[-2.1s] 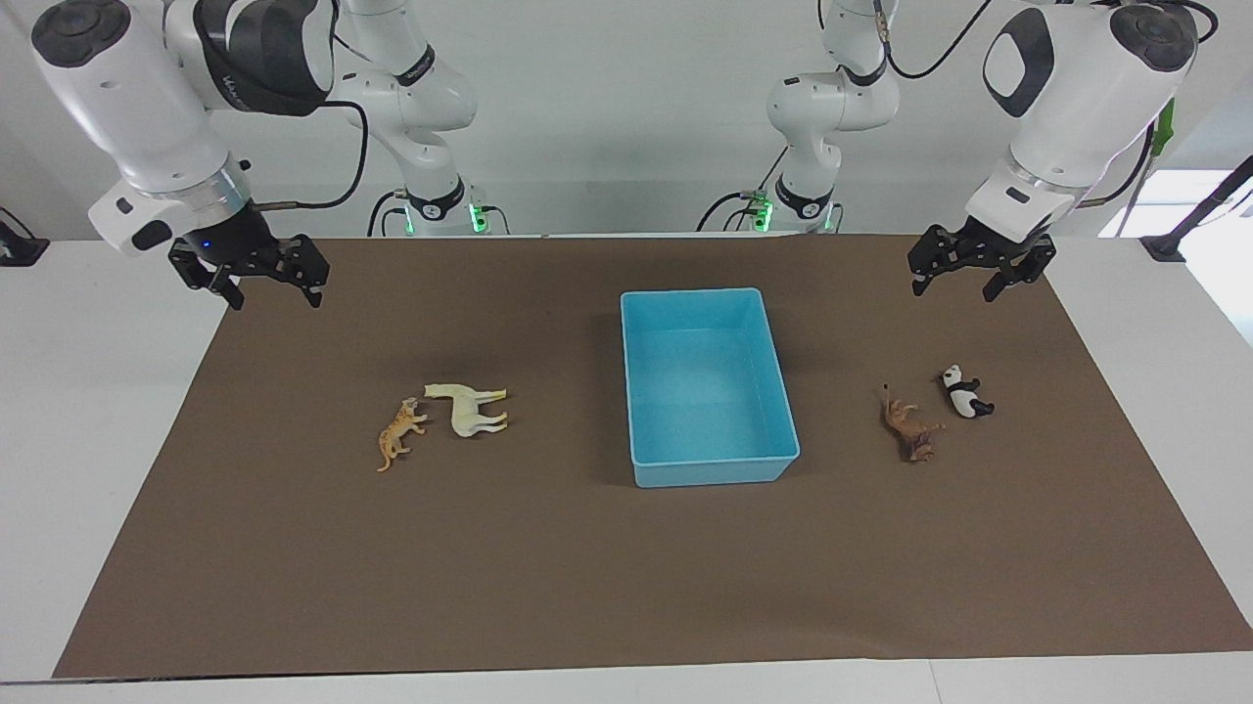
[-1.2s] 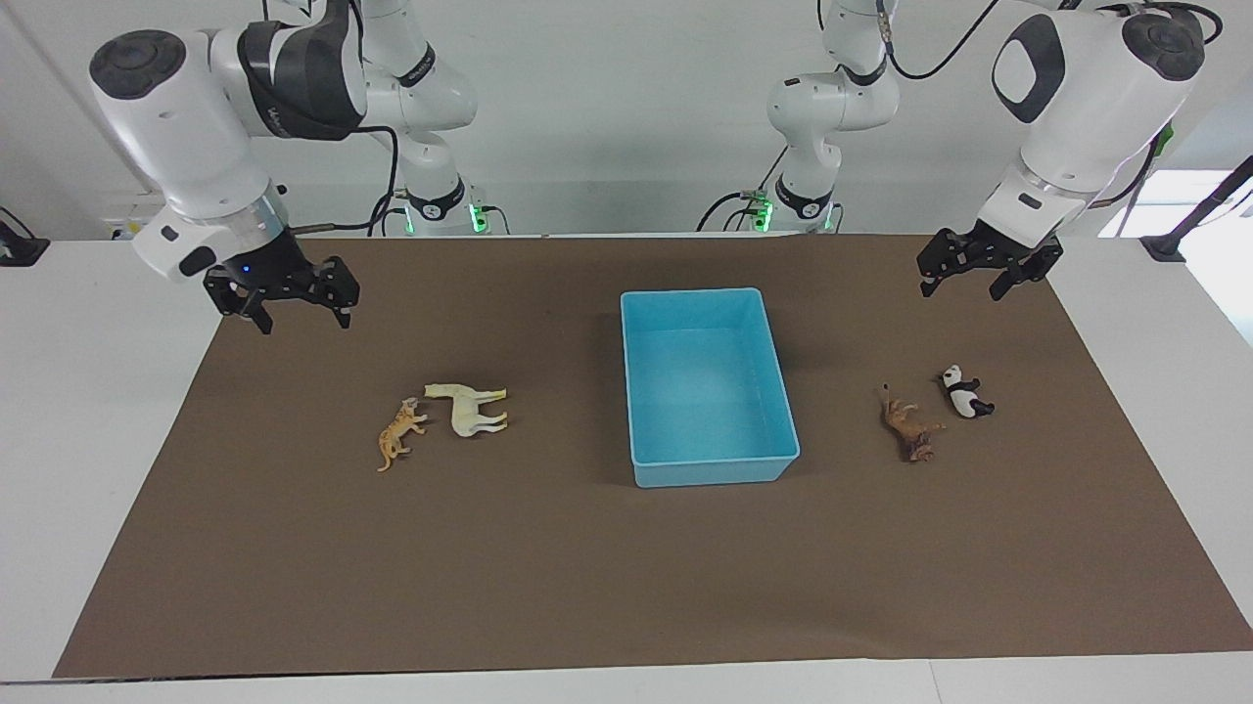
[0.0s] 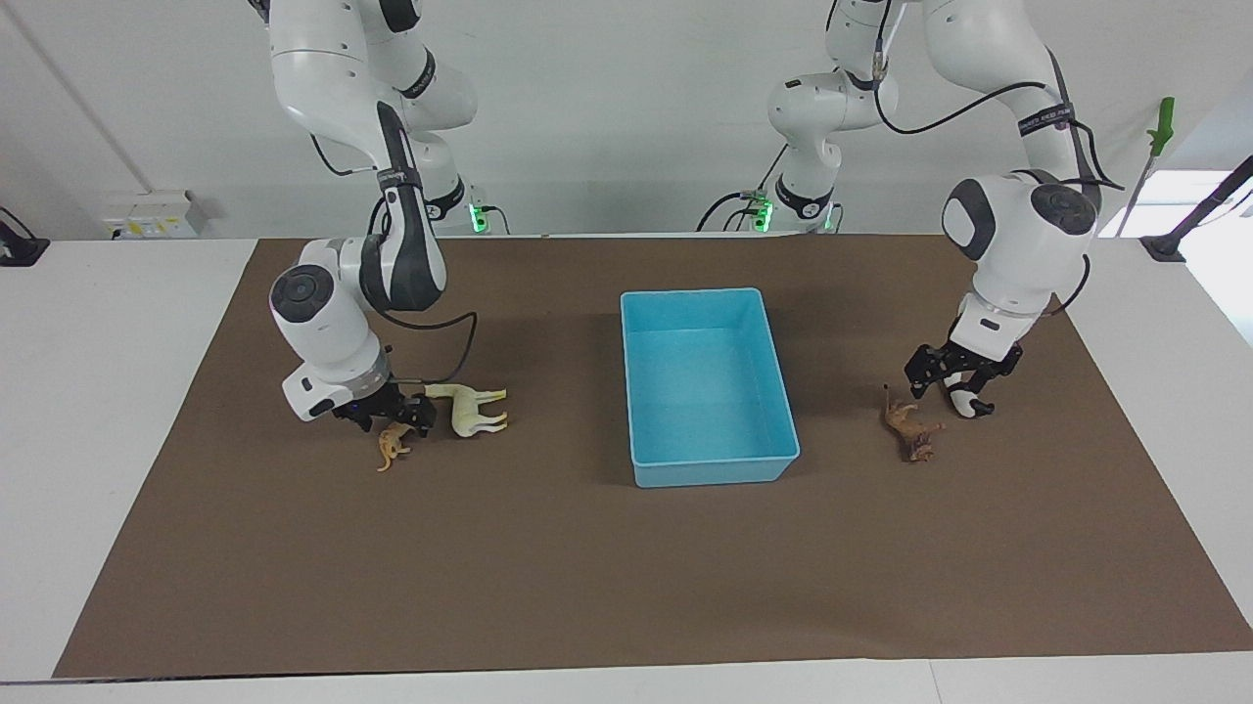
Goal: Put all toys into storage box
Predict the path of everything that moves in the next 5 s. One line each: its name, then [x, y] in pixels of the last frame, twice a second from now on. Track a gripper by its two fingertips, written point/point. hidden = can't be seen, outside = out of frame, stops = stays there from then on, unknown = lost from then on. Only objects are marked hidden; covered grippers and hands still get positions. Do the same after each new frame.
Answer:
orange toy tiger: [399, 432] [398, 439] [399, 443] [447, 417] [542, 383] [683, 352] [677, 348] stops
brown toy lion: [908, 426] [908, 426] [910, 428] [913, 431] [914, 434] [944, 430] [938, 411] [777, 368] [714, 370] [701, 384] [703, 383]
robot's left gripper: [922, 394]/[975, 388] [903, 410]/[952, 402] [893, 424]/[939, 415] [890, 430]/[926, 422] [896, 430]/[912, 427] [920, 430]/[936, 426] [911, 403]/[927, 397] [758, 367]/[773, 360] [690, 358]/[709, 351] [761, 362]/[806, 341] [945, 370]/[997, 357]
robot's right gripper: [370, 428]/[422, 434] [382, 430]/[417, 435] [388, 435]/[406, 437] [415, 403]/[436, 404] [576, 354]/[597, 355] [668, 318]/[696, 318] [609, 329]/[668, 331] [485, 381]/[548, 371] [433, 413]/[492, 401] [427, 411]/[483, 399] [432, 420]/[486, 409]

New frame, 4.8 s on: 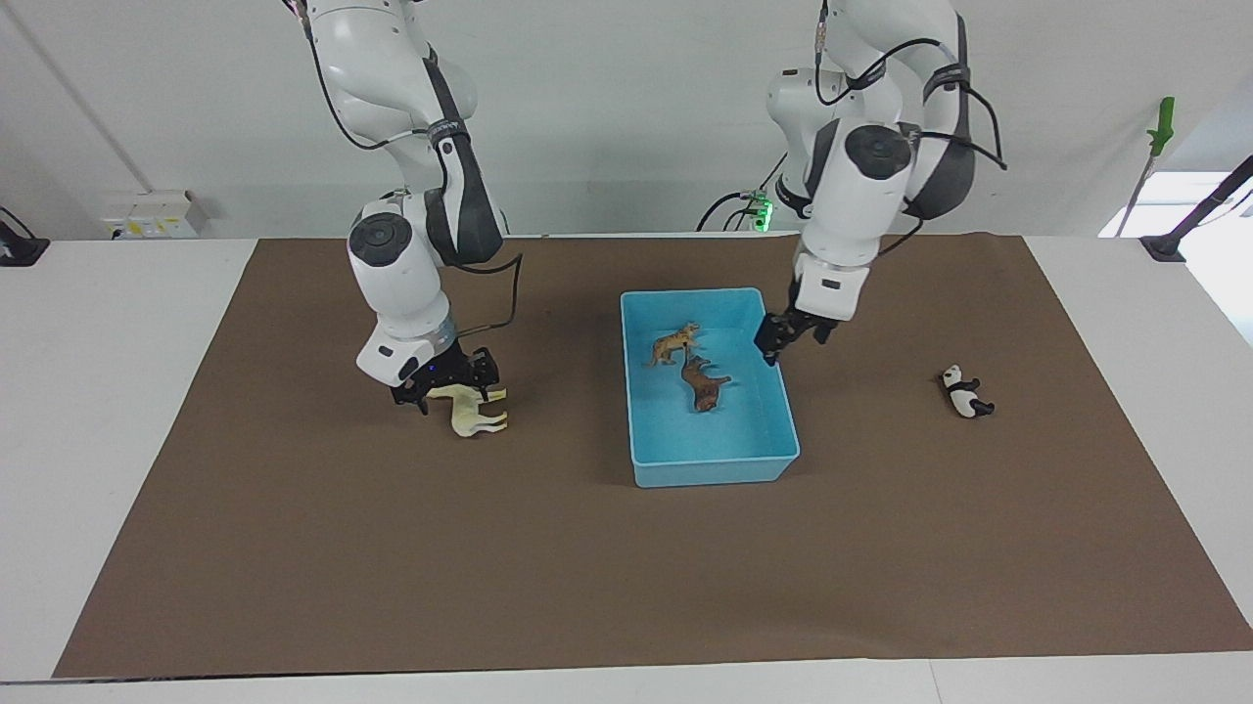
cream toy horse: [468, 409] [468, 409] [464, 410] [463, 403] [508, 382] [639, 356] [663, 383] stops
brown toy lion: [703, 383] [703, 383] [703, 383] [703, 383] [703, 383] [703, 383] [724, 386] stops
toy panda: [963, 393] [963, 393] [963, 393] [963, 393] [965, 393] [965, 395] [967, 395] [954, 395] [895, 387] [798, 373] [727, 397]
robot's left gripper: [877, 370]/[927, 353] [958, 370]/[1010, 359] [970, 397]/[1023, 389] [968, 409]/[1020, 403] [965, 407]/[1013, 400] [948, 404]/[996, 398] [954, 407]/[981, 404] [963, 410]/[990, 406] [918, 405]/[945, 396] [772, 388]/[797, 376] [719, 379]/[748, 366]
robot's right gripper: [429, 415]/[484, 403] [434, 426]/[488, 414] [447, 427]/[477, 421] [444, 422]/[473, 416] [513, 382]/[545, 377] [643, 360]/[674, 355] [624, 360]/[683, 352] [510, 379]/[574, 375] [337, 353]/[407, 346] [276, 310]/[344, 309] [266, 305]/[334, 305]

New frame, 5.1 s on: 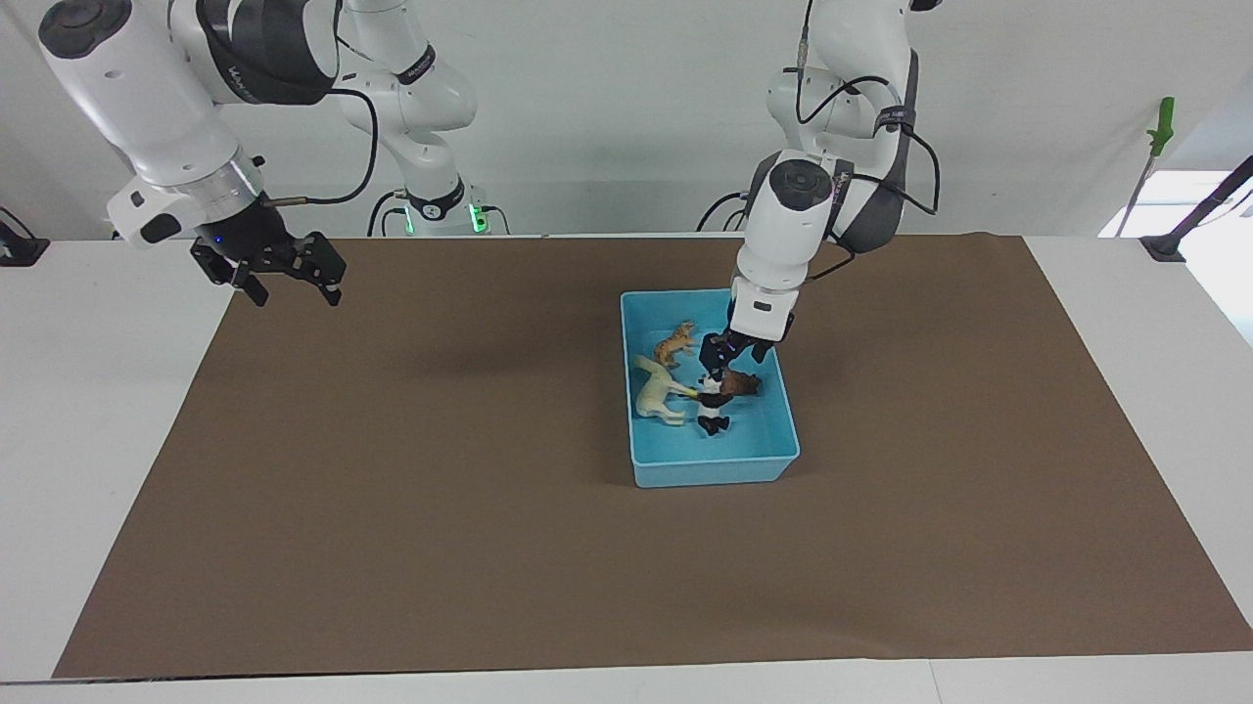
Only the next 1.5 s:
toy panda: [713, 405] [738, 418] stops
robot's left gripper: [719, 380]/[755, 362] [822, 354]/[867, 333] [900, 299]/[958, 293] [916, 290]/[977, 289]
robot's right gripper: [265, 299]/[333, 300] [260, 288]/[328, 289] [240, 288]/[313, 288] [243, 289]/[316, 289]

